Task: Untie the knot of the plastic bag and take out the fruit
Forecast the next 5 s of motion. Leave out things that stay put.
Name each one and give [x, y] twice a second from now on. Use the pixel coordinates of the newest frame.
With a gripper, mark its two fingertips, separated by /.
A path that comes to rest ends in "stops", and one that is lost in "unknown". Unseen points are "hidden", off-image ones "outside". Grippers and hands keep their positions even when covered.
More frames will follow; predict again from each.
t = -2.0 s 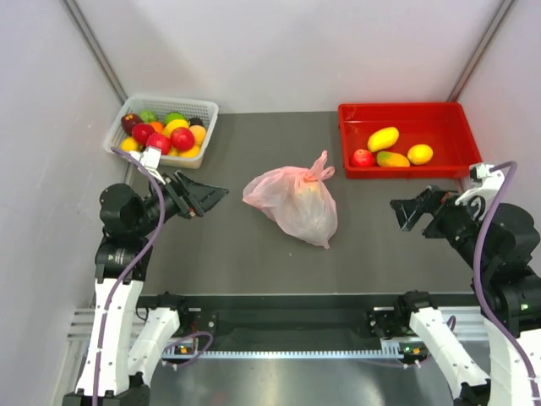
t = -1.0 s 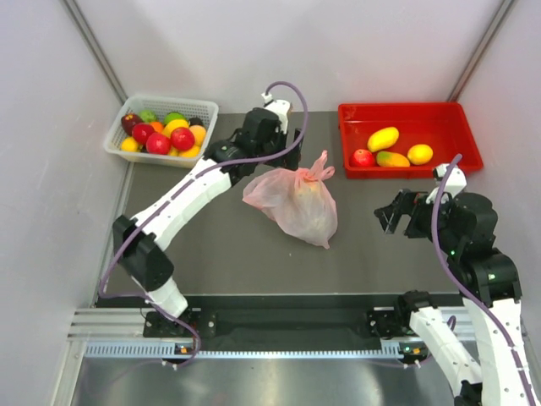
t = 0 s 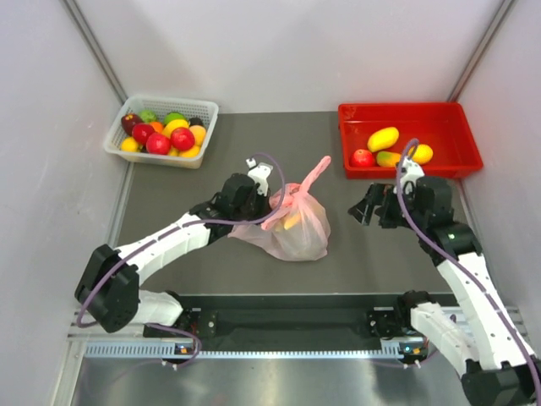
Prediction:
pink plastic bag: [289, 224] [287, 226] [287, 226] [285, 224] [279, 222] [278, 223] [278, 223] [283, 218] [299, 207] [302, 212] [299, 213]
bunch of bananas: [292, 222] [286, 228] [286, 228] [285, 223] [279, 220] [281, 219] [281, 218] [285, 212] [295, 205] [299, 211] [298, 211]
robot's left gripper: [270, 211]/[270, 211] [263, 219]/[263, 219] [263, 218]/[263, 218] [253, 214]/[253, 214] [238, 216]/[238, 216] [244, 218]/[244, 218] [244, 217]/[244, 217] [243, 215]/[243, 215] [253, 193]/[253, 193] [243, 197]/[269, 199] [266, 182]/[289, 194]
robot's right gripper: [349, 210]/[374, 211] [309, 215]/[333, 209] [293, 216]/[306, 210] [317, 209]/[317, 209] [354, 215]/[357, 215] [296, 197]/[321, 188] [282, 195]/[299, 187] [310, 182]/[310, 182] [329, 164]/[329, 164] [327, 183]/[327, 183] [321, 186]/[321, 186]

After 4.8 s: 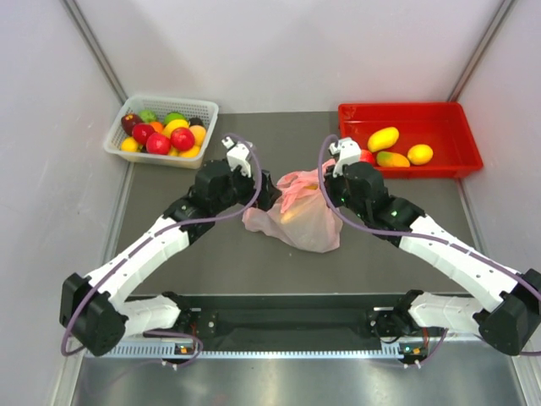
pink plastic bag: [299, 213] [299, 214] [298, 216] [295, 221] [296, 224] [296, 227] [296, 229] [295, 208] [291, 189] [288, 196] [288, 206]
bunch of bananas: [298, 211] [298, 211] [301, 216] [300, 220] [300, 219] [300, 218] [300, 219] [302, 200] [302, 182] [300, 185] [296, 192]
robot's left gripper: [255, 183]/[280, 192] [278, 189]/[292, 198] [268, 200]/[268, 200] [245, 201]/[245, 201] [249, 202]/[249, 202] [257, 205]/[257, 205] [258, 206]/[258, 206] [254, 202]/[254, 202] [240, 169]/[240, 169] [234, 195]/[237, 195] [220, 164]/[250, 173]
robot's right gripper: [322, 185]/[322, 185] [320, 187]/[320, 187] [337, 183]/[337, 183] [336, 190]/[336, 190] [334, 190]/[364, 186] [301, 180]/[328, 166] [297, 202]/[318, 184] [316, 185]/[316, 185] [317, 130]/[317, 130] [309, 170]/[309, 170] [305, 176]/[305, 176]

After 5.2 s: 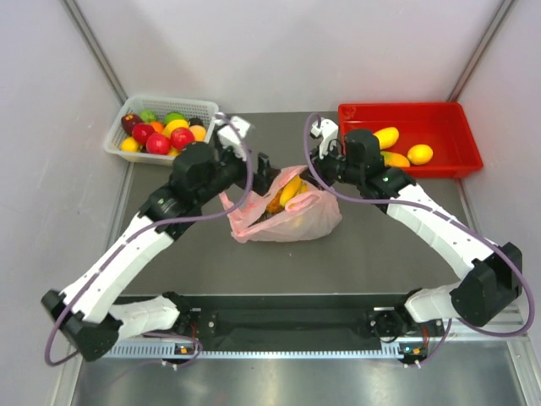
pink plastic bag: [287, 210] [287, 213] [283, 212] [269, 199] [260, 195] [258, 217] [256, 219] [262, 213] [271, 207] stops
bunch of bananas: [293, 195] [292, 200] [294, 204] [273, 202] [253, 191] [257, 211] [259, 217] [266, 213] [276, 207] stops
green melon with stem: hidden hidden hidden hidden hidden hidden hidden [287, 215] [294, 201] stops
small orange pineapple: [272, 206] [272, 211] [271, 209] [257, 192] [246, 174] [249, 194] [251, 197] hidden hidden hidden hidden
robot's left gripper: [251, 152]/[279, 169] [272, 171]/[292, 190] [270, 168]/[270, 168] [256, 136]/[256, 136] [249, 156]/[249, 156] [254, 178]/[254, 178] [255, 186]/[255, 186] [256, 199]/[256, 199] [262, 203]/[262, 203] [265, 203]/[265, 203] [268, 199]/[268, 199]
robot's right gripper: [301, 175]/[301, 175] [298, 174]/[298, 174] [302, 174]/[306, 171] [308, 196]/[319, 188] [303, 194]/[324, 182] [269, 206]/[293, 192] [277, 208]/[290, 205] [312, 199]/[312, 199] [338, 170]/[344, 169] [335, 182]/[364, 175] [294, 211]/[309, 205]

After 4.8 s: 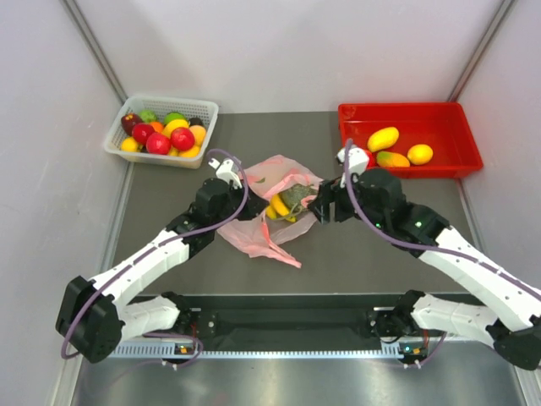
green melon with stem: [297, 200] [296, 200] [295, 200] [296, 202] [296, 203] [296, 204] [296, 205] [297, 223] [283, 224] [294, 204] [333, 144]
robot's right gripper: [309, 205]/[329, 196] [285, 211]/[302, 210] [279, 213]/[298, 212] [284, 202]/[304, 200] [279, 208]/[302, 207] [283, 203]/[296, 203] [293, 207]/[293, 207] [306, 189]/[306, 190] [285, 194]/[285, 194] [293, 168]/[293, 168] [370, 92]/[370, 92]

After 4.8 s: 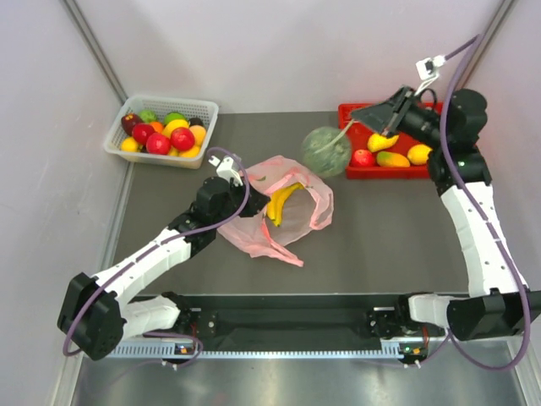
bunch of bananas: [281, 204] [281, 204] [281, 204] [281, 204] [281, 204] [277, 205] [276, 206] [277, 206] [282, 207] [285, 224] [305, 212]
green melon with stem: [326, 151] [349, 129] [362, 122] [362, 127] [361, 123] stops
robot's right gripper: [351, 112]/[351, 112] [382, 80]/[382, 80] [372, 92]/[372, 92] [368, 78]/[387, 91] [319, 147]/[344, 140] [279, 211]/[305, 203] [270, 220]/[295, 215] [267, 209]/[282, 208] [282, 214]/[290, 212] [290, 230]/[295, 226] [313, 260]/[312, 252]

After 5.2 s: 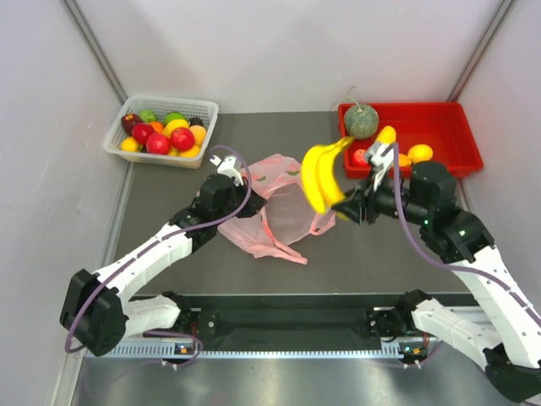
bunch of bananas: [325, 177] [391, 138] [410, 125] [414, 126] stops
robot's left gripper: [265, 201]/[265, 201] [266, 202]/[266, 202] [269, 204]/[269, 204] [265, 209]/[265, 209] [256, 199]/[256, 199] [271, 195]/[271, 195] [286, 190]/[286, 190] [232, 187]/[260, 184] [231, 199]/[257, 197] [256, 198]/[256, 198] [244, 194]/[268, 193]
robot's right gripper: [333, 203]/[339, 196] [384, 141]/[393, 144] [408, 115]/[414, 119] [397, 120]/[415, 135] [365, 125]/[390, 131] [320, 203]/[327, 197] [291, 220]/[294, 219] [304, 216]/[314, 214] [308, 222]/[320, 220] [311, 221]/[323, 219] [313, 221]/[324, 220]

